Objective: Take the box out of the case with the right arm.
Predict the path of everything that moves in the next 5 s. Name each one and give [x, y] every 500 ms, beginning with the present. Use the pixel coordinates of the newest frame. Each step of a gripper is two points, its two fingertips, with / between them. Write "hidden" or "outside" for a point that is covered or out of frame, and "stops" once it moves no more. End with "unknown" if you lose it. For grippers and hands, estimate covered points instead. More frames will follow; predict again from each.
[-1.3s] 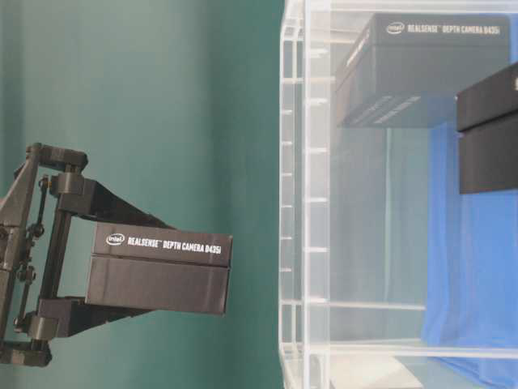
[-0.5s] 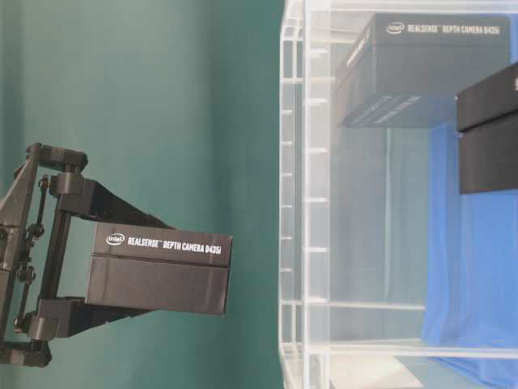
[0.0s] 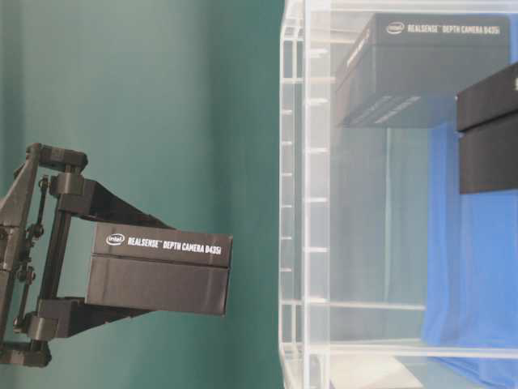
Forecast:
black RealSense camera box: [159, 268] [159, 269] [159, 269] [154, 272] [133, 288] [112, 303] [85, 308] [87, 312] [270, 330] [418, 336] [485, 343]
robot's right gripper: [148, 302]/[162, 232] [148, 302]/[162, 232] [148, 303]/[162, 232] [148, 303]/[161, 232] [142, 314]/[157, 239] [112, 336]/[134, 238] [67, 354]/[102, 221] [69, 353]/[103, 222] [167, 371]/[191, 235] outside/[397, 254] outside

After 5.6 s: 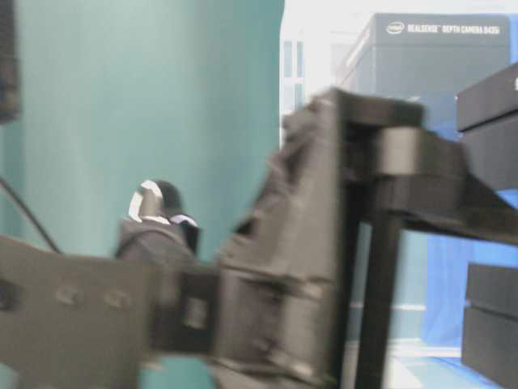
robot's right gripper: outside [269, 379]/[299, 221] [283, 303]/[291, 145] [229, 38]/outside outside outside outside outside outside [230, 55]/outside [233, 129]/[244, 42]

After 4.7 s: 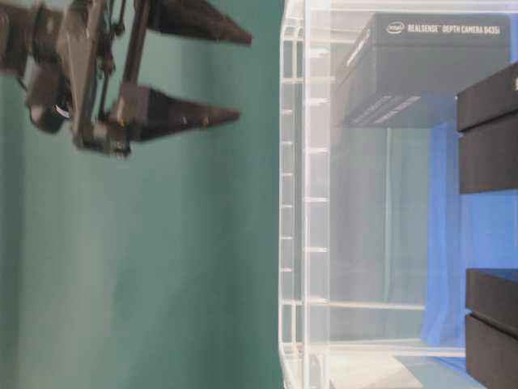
robot's right gripper: [228, 116]/[243, 29] [232, 128]/[243, 41] [235, 129]/[245, 41] [235, 129]/[245, 41] [235, 129]/[245, 41] [235, 129]/[245, 41] [259, 121]/[267, 32] [330, 125]/[333, 39] [369, 133]/[372, 45] [374, 128]/[378, 44] [376, 113]/[377, 43]

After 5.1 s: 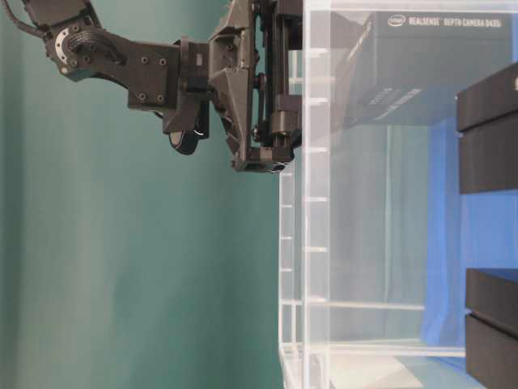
black RealSense camera box: [423, 67] [330, 64] [237, 61] [181, 59] [181, 59] [180, 59] [180, 59] [177, 56] [164, 38] [164, 19] [164, 4]
robot's right gripper: [373, 114]/[375, 45] [304, 111]/[305, 43] [182, 104]/[185, 38] [149, 102]/[152, 37] [148, 102]/[152, 36] [148, 102]/[152, 37] [148, 102]/[151, 37] [146, 103]/[150, 36] [124, 70]/outside outside outside

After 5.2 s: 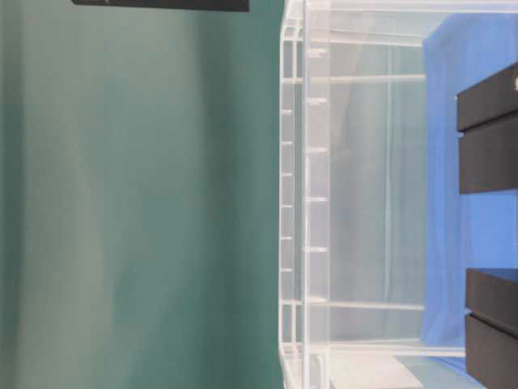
black RealSense camera box: [163, 4] [281, 3] [399, 2] [469, 2] hidden hidden hidden hidden hidden hidden hidden

